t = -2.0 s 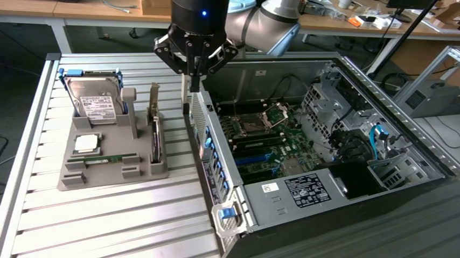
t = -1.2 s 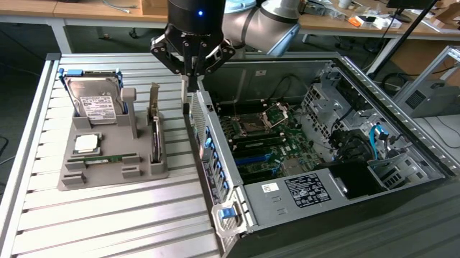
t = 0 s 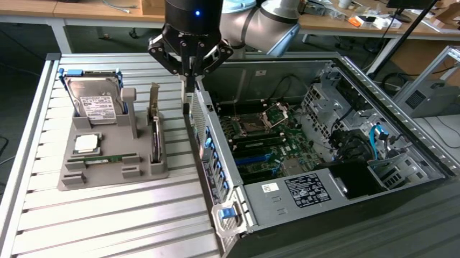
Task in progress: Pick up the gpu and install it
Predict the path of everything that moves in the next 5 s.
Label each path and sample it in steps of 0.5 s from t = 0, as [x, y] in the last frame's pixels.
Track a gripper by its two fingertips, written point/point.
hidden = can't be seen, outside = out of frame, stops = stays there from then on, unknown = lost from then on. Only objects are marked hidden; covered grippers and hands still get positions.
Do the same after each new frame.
gripper: [189, 88]/[189, 88] [187, 88]/[187, 88] [186, 88]/[186, 88] [185, 88]/[185, 88] [183, 88]/[183, 88] [182, 88]/[182, 88] [181, 88]/[181, 88] [180, 88]/[180, 88] stops

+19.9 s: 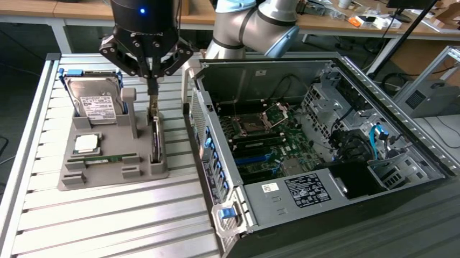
gripper: [153, 90]/[153, 90] [151, 90]/[151, 90] [149, 90]/[149, 90] [148, 90]/[148, 90] [148, 90]/[148, 90] [148, 90]/[148, 90] [159, 89]/[136, 90] [162, 90]/[134, 91] [162, 95]/[135, 96] stops

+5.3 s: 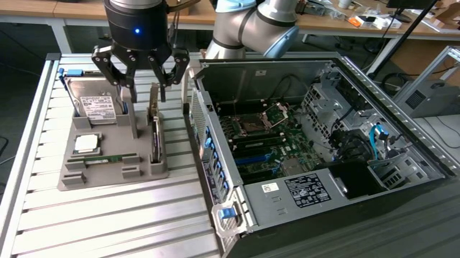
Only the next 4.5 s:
gripper: [161, 97]/[135, 98] [161, 98]/[135, 99] [161, 99]/[136, 100] [161, 100]/[136, 101] [161, 101]/[136, 102] [161, 102]/[136, 103] [161, 103]/[136, 104] stops

